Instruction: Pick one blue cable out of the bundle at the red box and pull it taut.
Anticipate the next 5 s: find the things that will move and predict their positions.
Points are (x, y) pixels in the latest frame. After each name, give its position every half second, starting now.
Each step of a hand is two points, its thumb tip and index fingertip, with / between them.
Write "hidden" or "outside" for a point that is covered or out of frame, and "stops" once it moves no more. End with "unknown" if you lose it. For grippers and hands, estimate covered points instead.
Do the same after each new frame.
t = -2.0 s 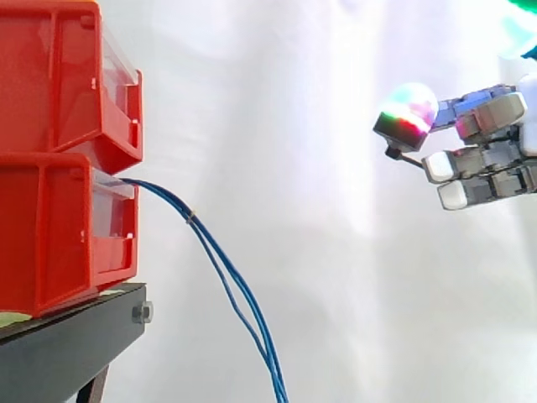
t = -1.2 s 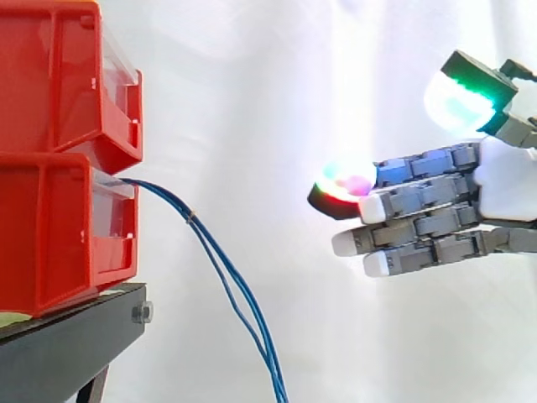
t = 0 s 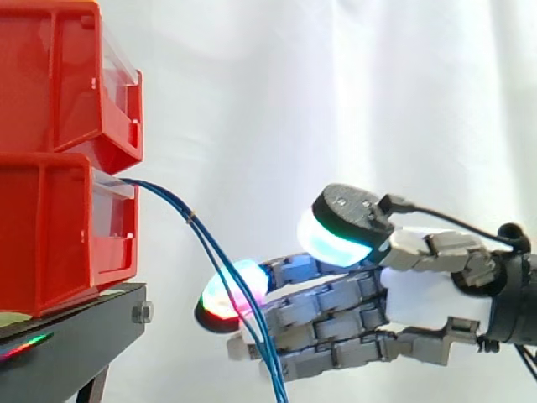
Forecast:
bundle of blue cables: (227, 268) (227, 268) (227, 268) (229, 268) (235, 268) (242, 266) (246, 262) (250, 258) (254, 254) (270, 247) (286, 240)
five-fingered robot hand: (312, 237)/(227, 285) (289, 251)/(208, 295) (273, 256)/(199, 289) (258, 251)/(191, 279) (248, 254)/(200, 274) (248, 251)/(200, 260) (241, 238)/(198, 248) (233, 222)/(195, 236) (224, 207)/(192, 225) (217, 190)/(190, 210) (210, 174)/(188, 195)

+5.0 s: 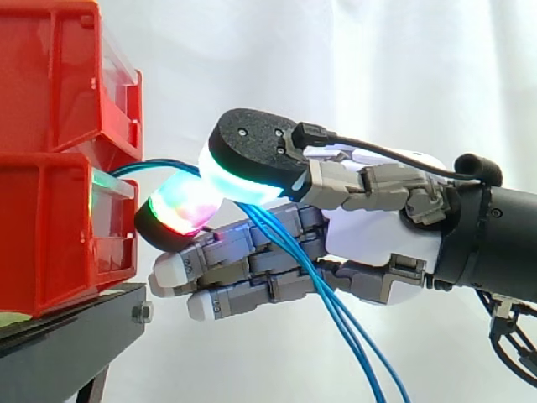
bundle of blue cables: (286, 240) (294, 240) (278, 238) (253, 249) (244, 254) (244, 256) (239, 259) (237, 254) (238, 254) (252, 252) (257, 250)
five-fingered robot hand: (210, 174)/(188, 195) (210, 160)/(194, 190) (206, 168)/(193, 193) (206, 199)/(187, 207) (212, 219)/(186, 215) (217, 220)/(188, 224) (217, 197)/(191, 229) (207, 200)/(189, 220) (218, 217)/(197, 228) (235, 229)/(203, 227) (232, 211)/(206, 224)

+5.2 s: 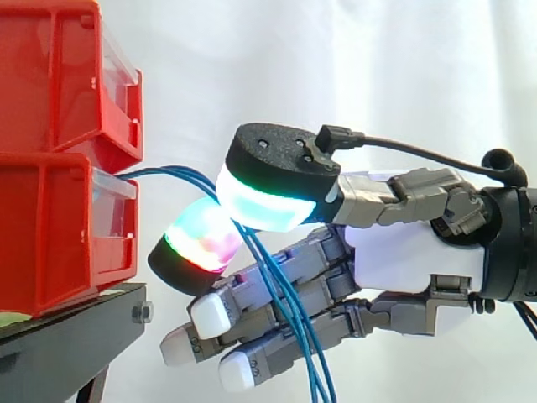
bundle of blue cables: (258, 249) (256, 251) (258, 252) (261, 251) (261, 251) (260, 252) (258, 253) (263, 251) (266, 250) (271, 245) (285, 238)
five-fingered robot hand: (228, 201)/(207, 223) (241, 251)/(214, 232) (243, 252)/(218, 234) (236, 223)/(220, 232) (235, 209)/(220, 233) (237, 207)/(220, 234) (240, 205)/(219, 236) (236, 207)/(223, 233) (234, 214)/(224, 232) (238, 212)/(227, 221) (237, 174)/(233, 208)

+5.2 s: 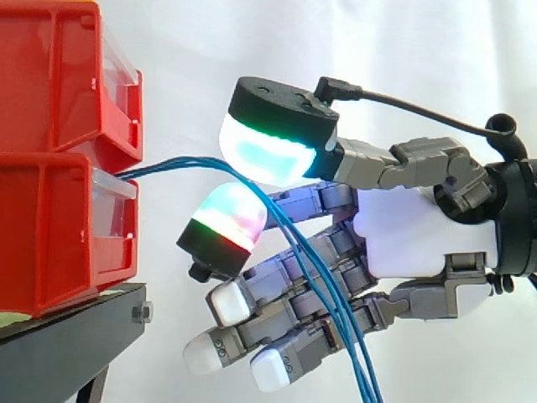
bundle of blue cables: (291, 235) (288, 236) (287, 239) (286, 242) (285, 241) (282, 241) (276, 244) (278, 246) (281, 247) (276, 247) (271, 247)
five-fingered robot hand: (237, 160)/(235, 202) (234, 169)/(233, 206) (237, 183)/(236, 215) (243, 191)/(242, 223) (245, 186)/(243, 224) (245, 184)/(243, 225) (244, 181)/(238, 228) (243, 190)/(238, 229) (244, 200)/(238, 230) (257, 232)/(238, 228) (256, 216)/(235, 227)

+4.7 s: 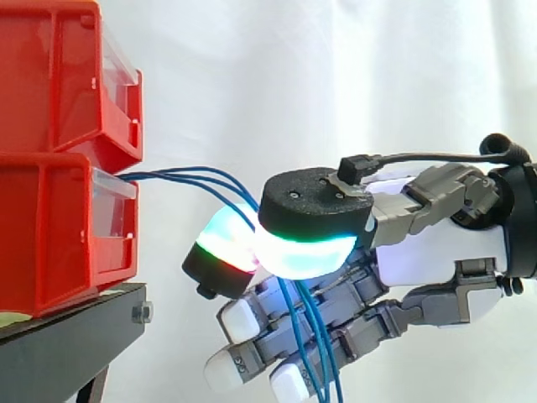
bundle of blue cables: (273, 247) (269, 247) (274, 244) (281, 240) (275, 247) (269, 249) (267, 250) (265, 251) (270, 250) (276, 249) (288, 244)
five-fingered robot hand: (265, 251)/(237, 226) (250, 192)/(234, 228) (248, 183)/(235, 222) (248, 186)/(238, 214) (269, 237)/(242, 231) (266, 210)/(241, 236) (265, 215)/(241, 237) (266, 234)/(240, 238) (274, 246)/(242, 238) (262, 200)/(249, 239) (263, 209)/(253, 231)

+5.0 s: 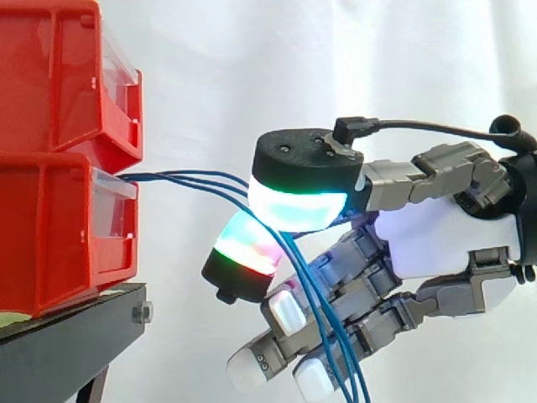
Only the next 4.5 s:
bundle of blue cables: (288, 244) (289, 246) (290, 248) (287, 249) (279, 249) (280, 249) (284, 249) (290, 246) (302, 235) (310, 236)
five-fingered robot hand: (263, 209)/(253, 231) (263, 211)/(256, 234) (264, 212)/(259, 238) (269, 218)/(258, 241) (281, 228)/(254, 243) (275, 214)/(257, 244) (268, 208)/(260, 244) (267, 203)/(258, 232) (268, 182)/(258, 210) (285, 193)/(275, 222)

